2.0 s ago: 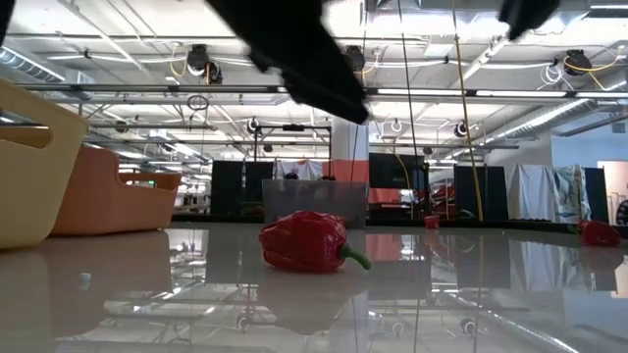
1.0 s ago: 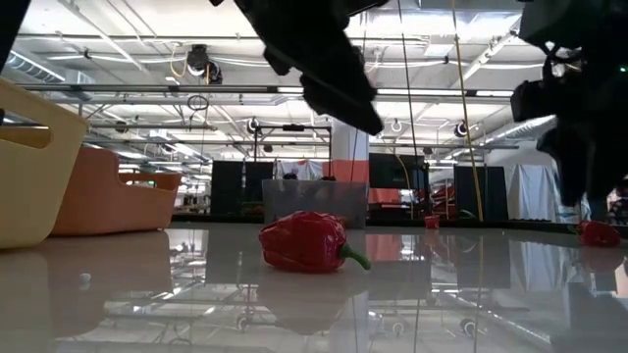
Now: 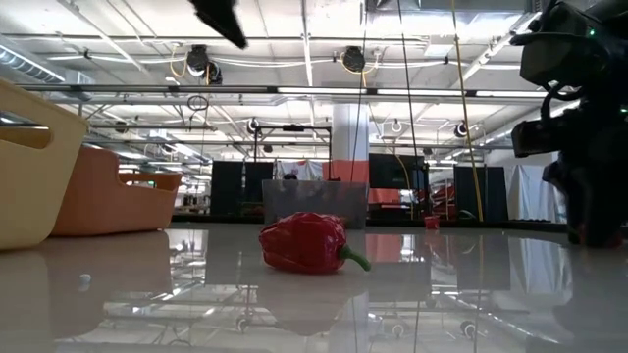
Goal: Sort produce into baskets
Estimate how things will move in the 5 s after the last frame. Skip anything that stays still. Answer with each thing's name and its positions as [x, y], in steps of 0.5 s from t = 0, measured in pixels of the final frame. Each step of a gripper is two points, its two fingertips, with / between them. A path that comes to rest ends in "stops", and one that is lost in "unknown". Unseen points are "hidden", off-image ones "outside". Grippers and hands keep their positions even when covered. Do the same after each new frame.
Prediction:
red pepper with green stem: [595, 234] [456, 167] [317, 99] [234, 59] hidden hidden hidden hidden hidden hidden hidden
robot's left gripper: [247, 50]/[239, 37] [213, 50]/[213, 33] [211, 74]/[210, 58] [210, 83]/[205, 76] [205, 72]/[200, 61] [204, 68]/[199, 55] [204, 69]/[203, 57] [214, 57]/[218, 42] [218, 49]/[223, 28] [222, 43]/[229, 22] [221, 45]/[228, 23]
robot's right gripper: [596, 254]/[581, 250] [479, 177]/[478, 182] [348, 55]/[345, 64] outside/[111, 11] outside outside [212, 51]/[207, 79] [362, 128]/[364, 136] [425, 200]/[437, 201] [411, 208]/[435, 211] [419, 227]/[440, 227]

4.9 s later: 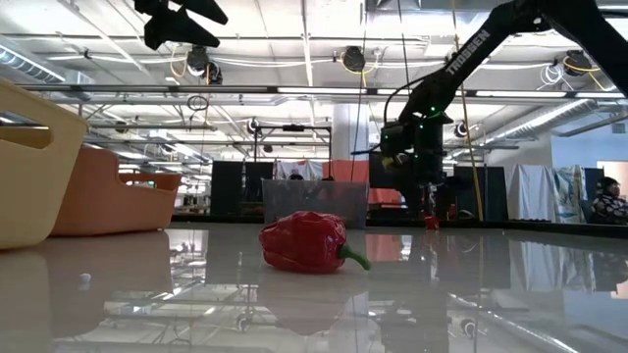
small red produce piece: [432, 223] [432, 223] [419, 195] [364, 152] [252, 113] hidden hidden hidden hidden hidden hidden
red pepper with green stem: [308, 242] [308, 242] [308, 242] [308, 242] [308, 242] [308, 242] [308, 242] [308, 242] [308, 242] [308, 243] [288, 222]
robot's left gripper: [221, 45]/[228, 23] [221, 45]/[228, 23] [221, 45]/[227, 25] [207, 65]/[211, 52] [197, 75]/[197, 68] [193, 77]/[196, 61] [188, 76]/[186, 56] [174, 87]/[166, 72] [187, 76]/[177, 62] [197, 66]/[186, 53] [196, 66]/[184, 51]
robot's right gripper: [417, 224]/[439, 224] [427, 229]/[437, 228] [426, 208]/[434, 208] [369, 159]/[370, 163] [208, 93]/[208, 101] outside outside outside/[50, 78] [195, 76]/[255, 134] [237, 192]/[319, 221] [288, 259]/[345, 265]

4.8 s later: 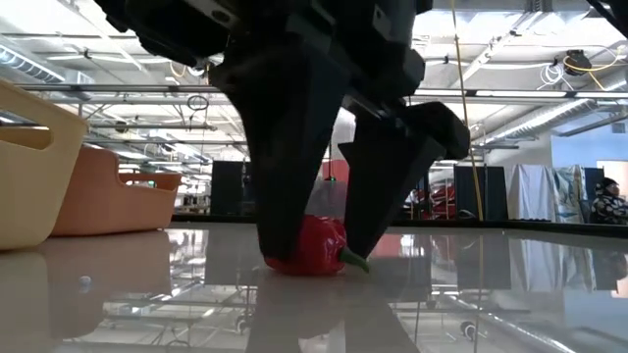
red pepper with green stem: [308, 245] [259, 188] hidden hidden hidden hidden hidden hidden hidden hidden hidden
robot's left gripper: [196, 66]/[185, 51] [197, 66]/[185, 51] [190, 72]/[176, 61] [175, 103]/[158, 96] [180, 99]/[164, 91] [186, 93]/[171, 84] [234, 9]/outside outside outside [185, 9]/outside [175, 43]/[169, 13]
robot's right gripper: [279, 254]/[352, 262] [262, 243]/[298, 253] [136, 93]/[160, 112] [21, 8]/[45, 31] outside outside/[39, 70] outside outside outside [437, 53]/[437, 53] [468, 108]/[468, 108]

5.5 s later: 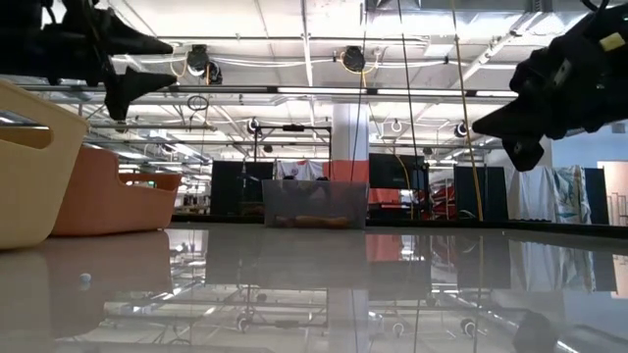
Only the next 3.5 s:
robot's right gripper: [471, 128]/[471, 128] [488, 138]/[488, 138] [494, 154]/[494, 154] stops

